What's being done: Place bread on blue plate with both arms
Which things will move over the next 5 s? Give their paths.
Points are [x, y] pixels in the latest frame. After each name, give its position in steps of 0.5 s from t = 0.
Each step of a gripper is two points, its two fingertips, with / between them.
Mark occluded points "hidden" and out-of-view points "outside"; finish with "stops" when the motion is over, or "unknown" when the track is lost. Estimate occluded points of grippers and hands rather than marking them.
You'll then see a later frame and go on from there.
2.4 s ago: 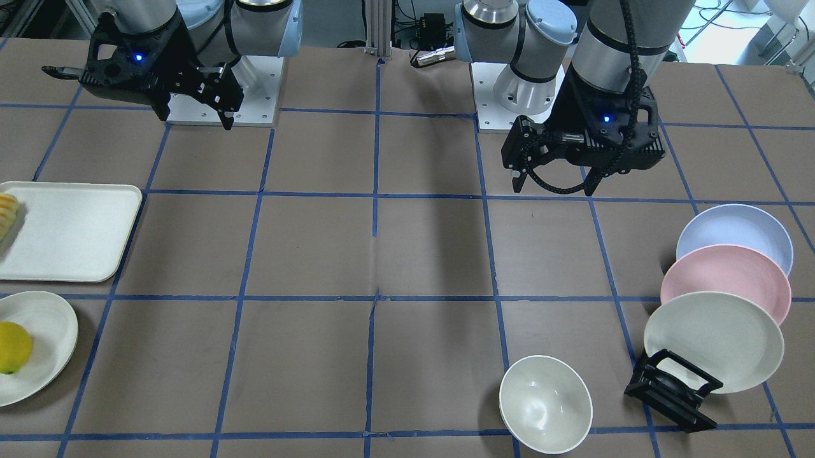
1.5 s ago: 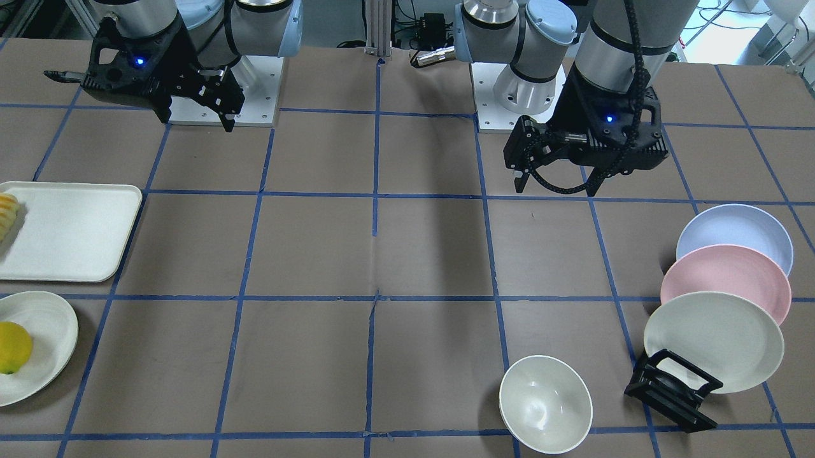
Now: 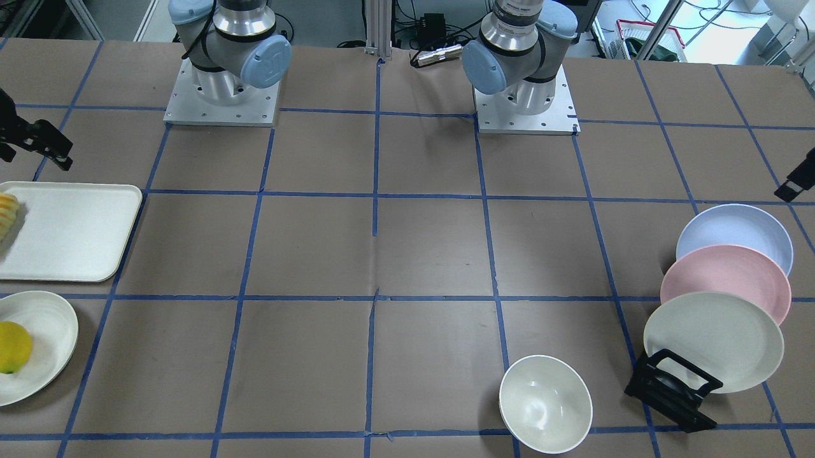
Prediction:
blue plate: [735, 244] [735, 244] [736, 243] [737, 242] [742, 237] [748, 230] [758, 203] [776, 148] [665, 199] [553, 241] [441, 276]
ridged yellow bread: [3, 218] [3, 218] [3, 218] [3, 218] [3, 217] [3, 216] [4, 210] [4, 197] [51, 199] [106, 205] [167, 213]
robot's left gripper: [810, 170]/[779, 197] [806, 169]/[786, 200] [787, 189]/[770, 218] [773, 194]/[762, 211] [763, 207]/[762, 209] [768, 205]/[768, 205] [795, 170]/[795, 170] outside [723, 148]/[723, 148] [585, 232]/[585, 232] [471, 264]/[471, 264]
robot's right gripper: [67, 167]/[15, 159] [21, 189]/outside outside outside [3, 227]/outside [1, 230]/outside outside outside [54, 200]/[48, 199] [103, 199]/[97, 198] [164, 206]/[159, 204]

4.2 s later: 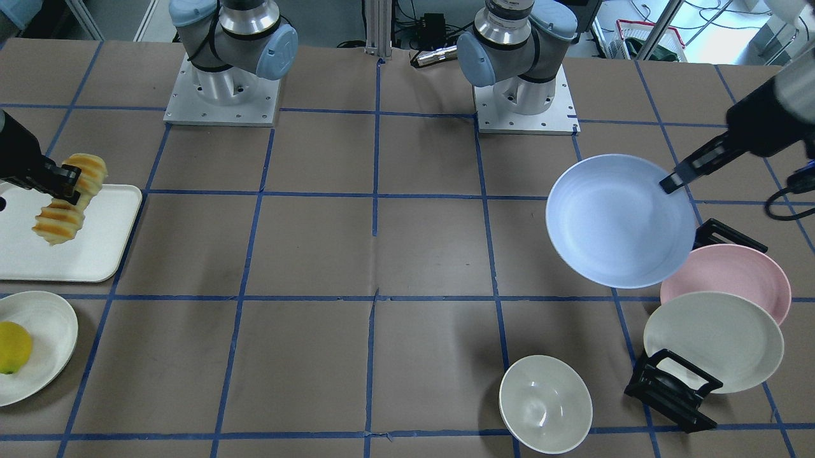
blue plate: [620, 220] [508, 255] [401, 289] [389, 293] [382, 295] stops
ridged yellow bread: [70, 200] [130, 208] [191, 217] [246, 238] [298, 258] [343, 277] [363, 286] [371, 289] [377, 291] stops
robot's left gripper: [670, 184]/[670, 184] [529, 251]/[529, 251] [446, 267]/[446, 267] [427, 271]/[419, 273] [458, 273]/[421, 281] [517, 241]/[466, 248] [566, 180]/[506, 183] [576, 145]/[515, 148] [576, 169]/[514, 171] stops
robot's right gripper: [74, 200]/[69, 199] [119, 197]/[113, 196] [197, 217]/[191, 216] [259, 241]/[254, 239] [302, 255]/[297, 254] [354, 274]/[349, 274] [376, 281]/[371, 281] [384, 283]/[378, 283] [398, 287]/[368, 286] [398, 287]/[349, 286] [314, 268]/[260, 261]

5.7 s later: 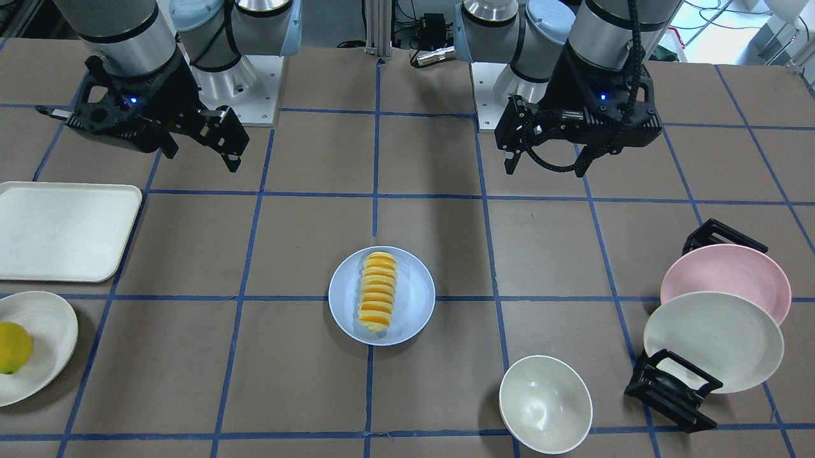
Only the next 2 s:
robot's right gripper: [235, 167]/[178, 154] [226, 156]/[168, 145] stops

